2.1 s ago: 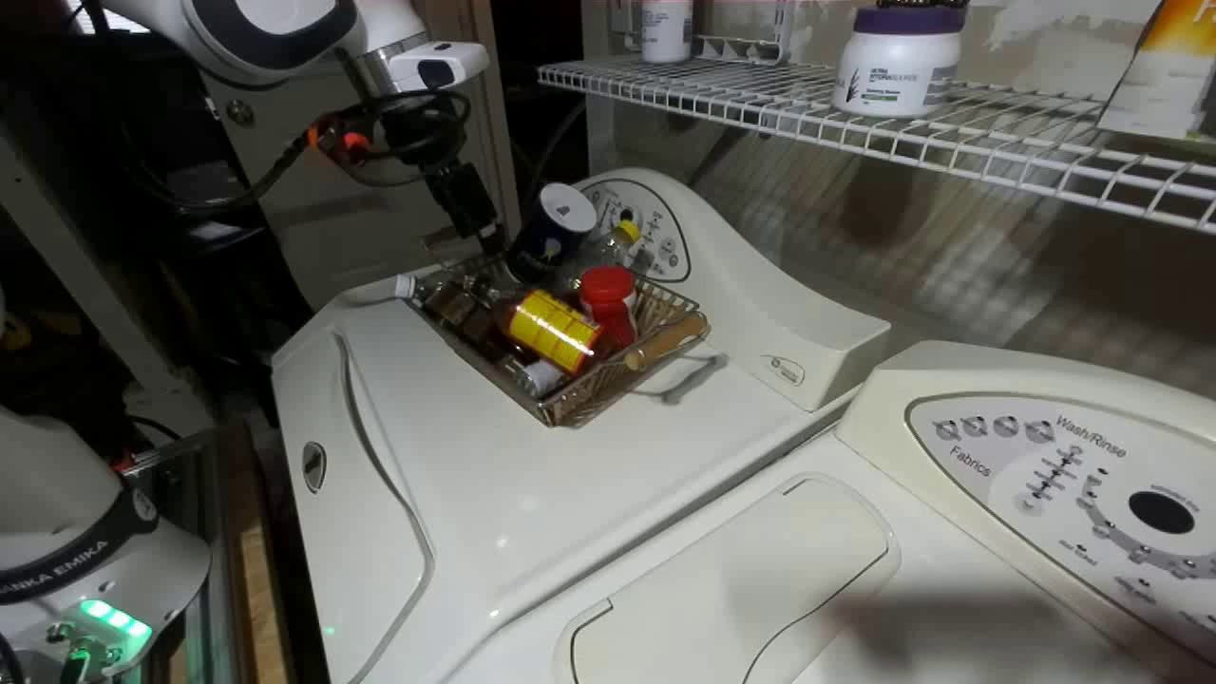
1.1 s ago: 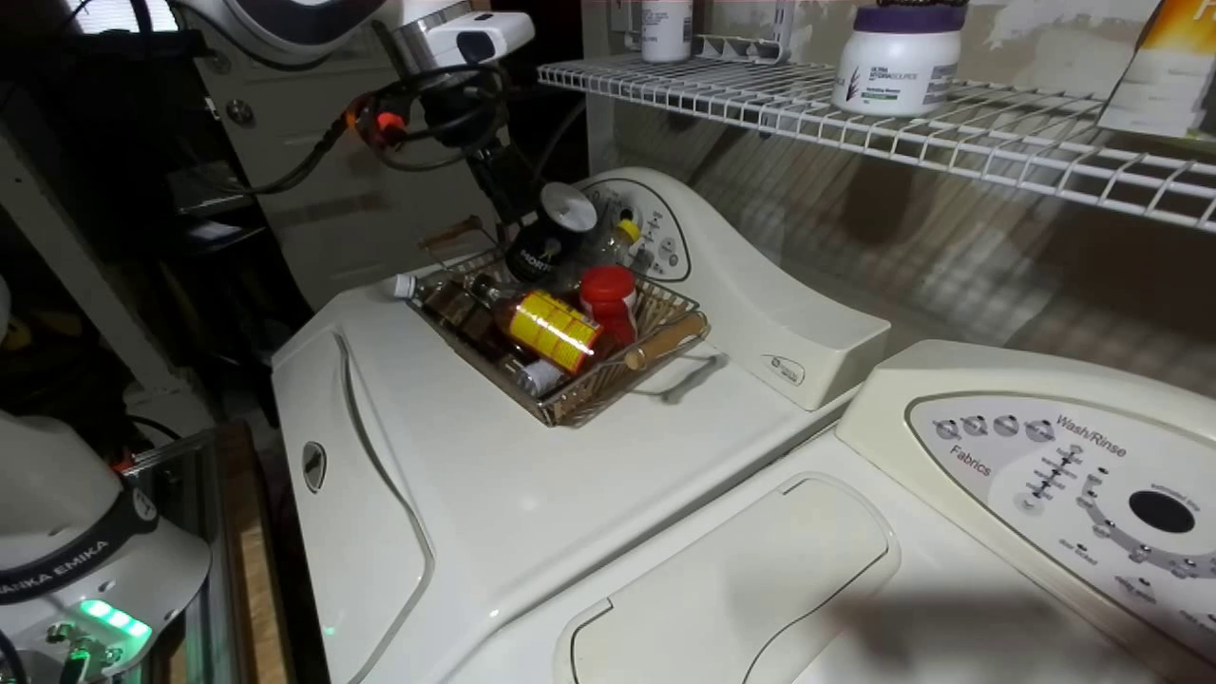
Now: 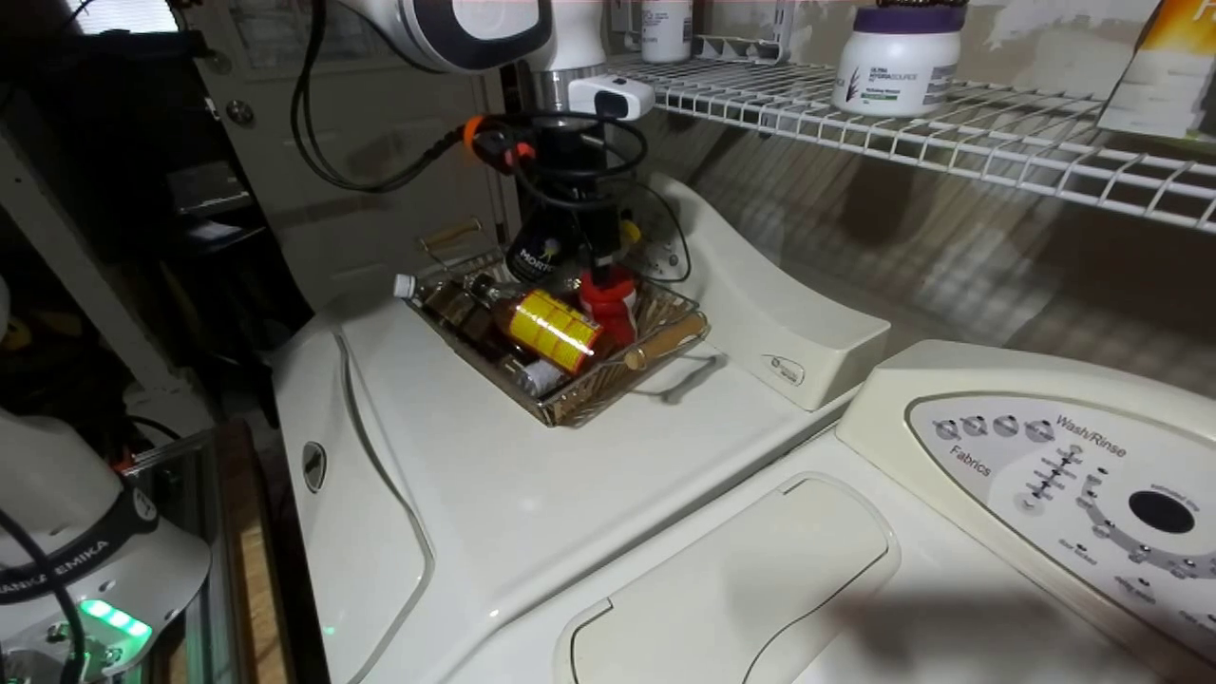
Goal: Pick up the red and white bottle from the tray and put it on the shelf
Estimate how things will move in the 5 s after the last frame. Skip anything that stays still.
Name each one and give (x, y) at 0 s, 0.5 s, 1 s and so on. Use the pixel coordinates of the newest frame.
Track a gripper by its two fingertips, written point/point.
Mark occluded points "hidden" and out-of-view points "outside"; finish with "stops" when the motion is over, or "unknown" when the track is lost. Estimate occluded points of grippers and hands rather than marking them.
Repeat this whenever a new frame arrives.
red and white bottle: (610, 310) (610, 311) (610, 313) (610, 312) (604, 287) (569, 226) (561, 178) (555, 130) (549, 80) (567, 5) (600, 0)
gripper: (601, 281)/(571, 258) (614, 294)/(584, 270) (612, 307)/(588, 285) (612, 306)/(590, 286) (604, 269)/(581, 252) (561, 206)/(540, 196) (543, 109)/(520, 107) (543, 102)/(519, 100) (537, 43)/(510, 54) outside outside

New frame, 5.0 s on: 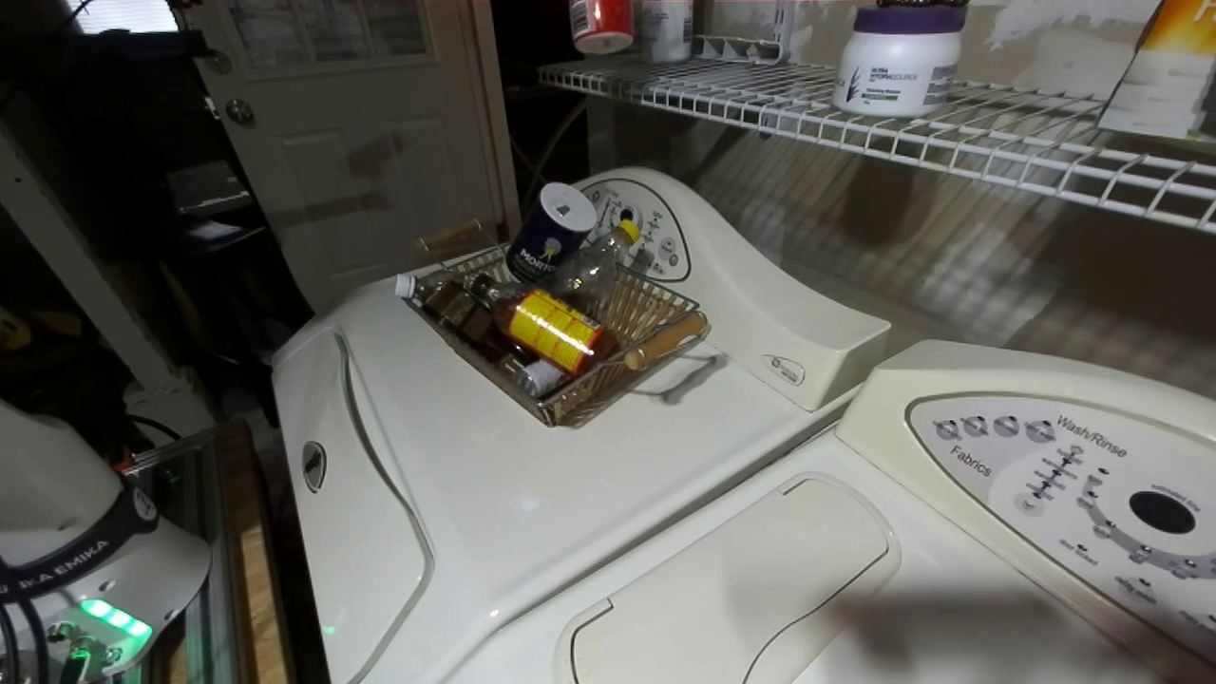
red and white bottle: (600, 0) (602, 94) (604, 189) (606, 264) stops
gripper: outside outside outside outside outside (580, 2)/(523, 15) (584, 90)/(530, 95) (589, 109)/(535, 112) (632, 156)/(582, 158) (642, 191)/(594, 191) (642, 215)/(594, 213)

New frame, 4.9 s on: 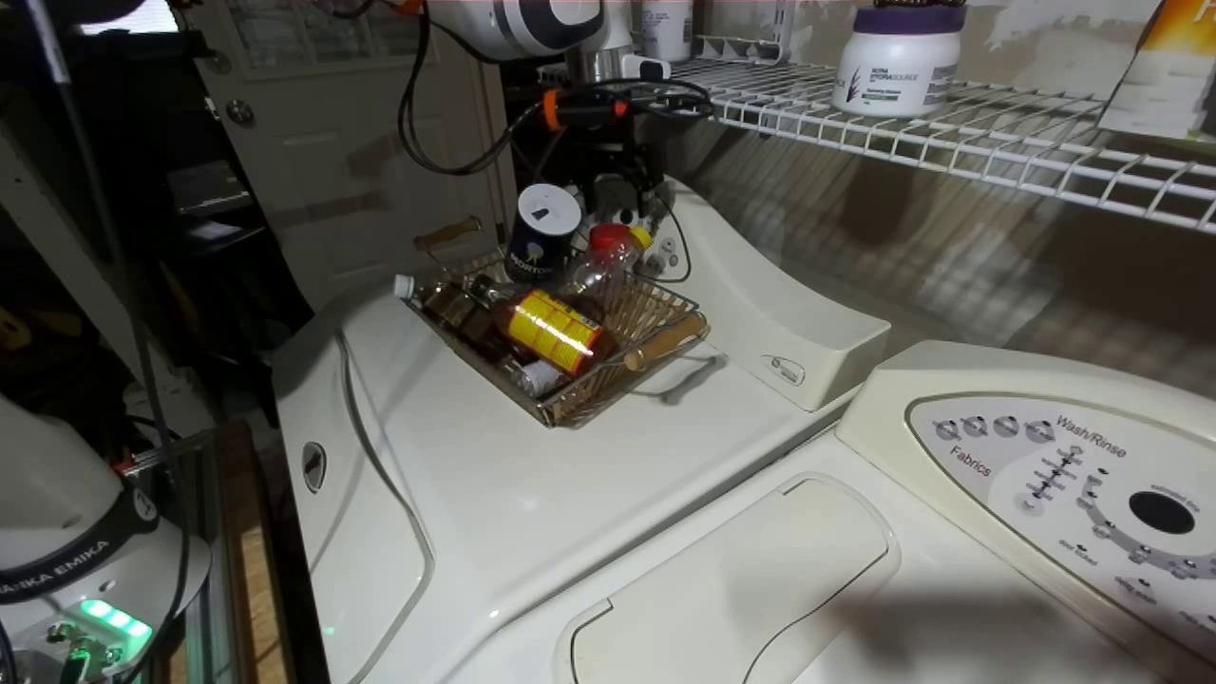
gripper: (642, 215)/(595, 212) (637, 216)/(591, 213) (621, 204)/(580, 199) (611, 217)/(572, 210) (628, 226)/(589, 219) (611, 231)/(573, 223) (601, 246)/(563, 237) (610, 248)/(572, 240) (615, 250)/(578, 241) (616, 253)/(587, 245) (616, 253)/(587, 245)

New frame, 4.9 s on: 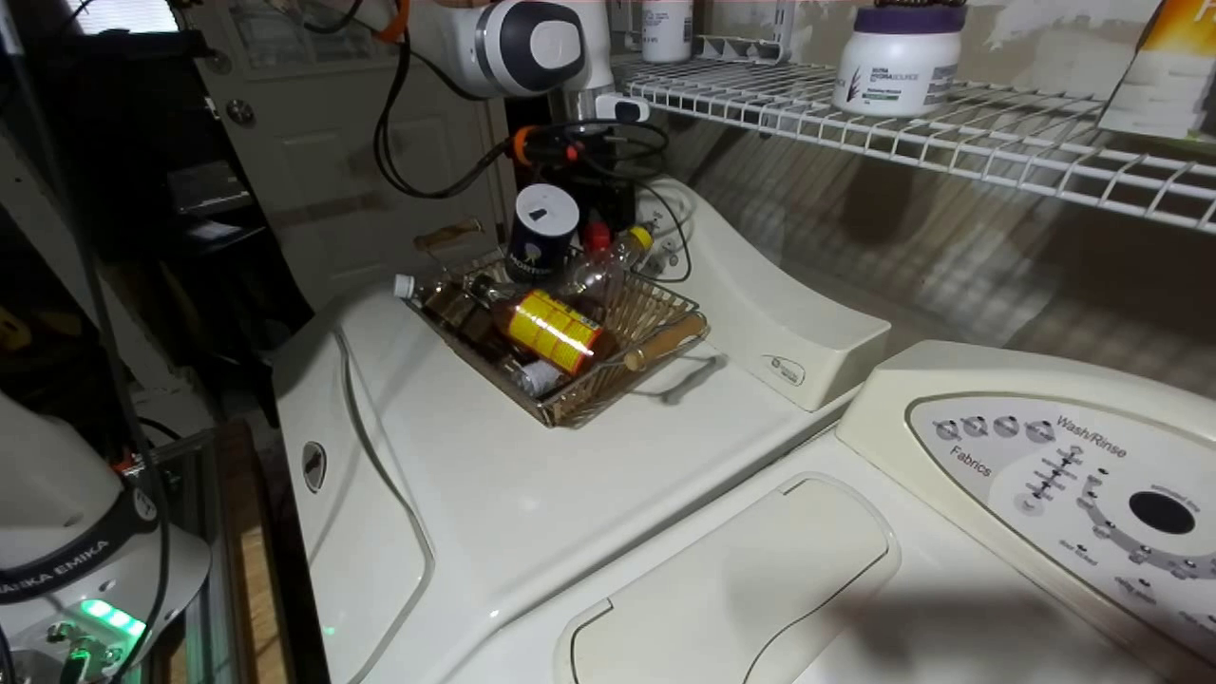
red and white bottle: (599, 258) (595, 255) (591, 234) (580, 203) (562, 150) (546, 89) (570, 63) (596, 40) (620, 19) (628, 21) (637, 25)
gripper: (617, 252)/(588, 244) (610, 252)/(581, 244) (604, 228)/(576, 221) (591, 188)/(563, 184) (568, 128)/(538, 131) (549, 59)/(518, 71) outside outside outside outside outside/(607, 7)

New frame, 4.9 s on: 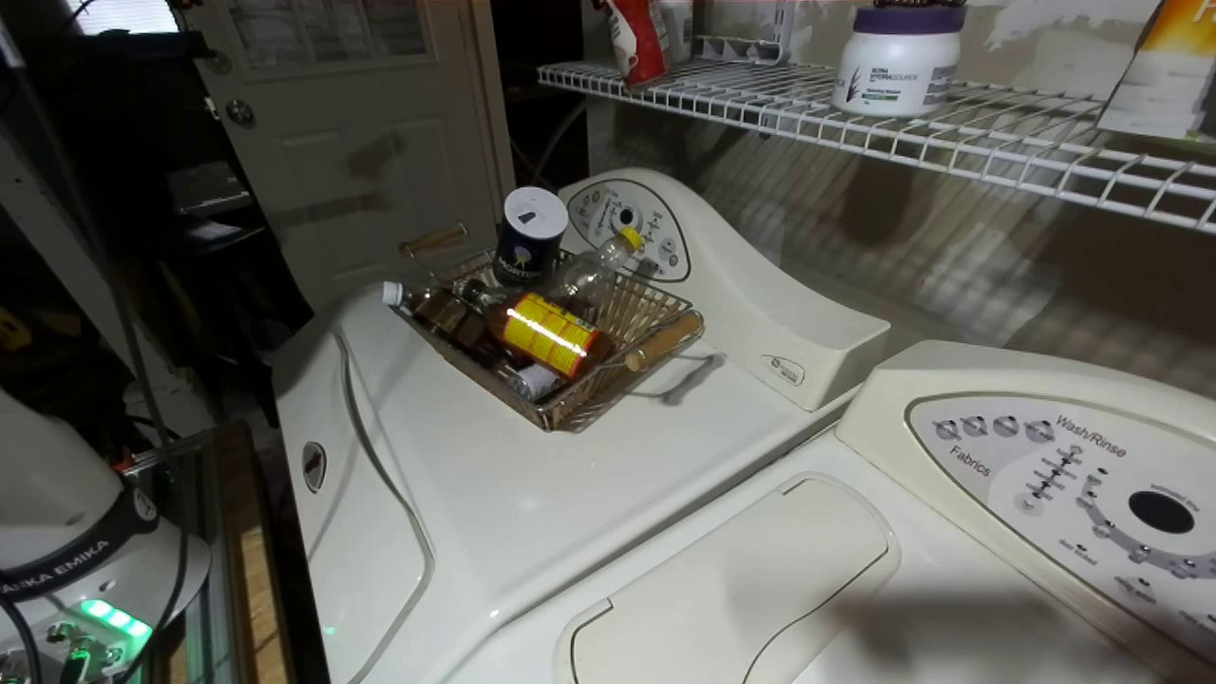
red and white bottle: (636, 25) (641, 27) (645, 25) (649, 25) (653, 26) stops
gripper: outside/(605, 3) outside/(612, 6) outside/(619, 8) (684, 1)/(631, 24) (681, 3)/(639, 20) (685, 4)/(643, 22) outside/(638, 4) outside outside outside outside

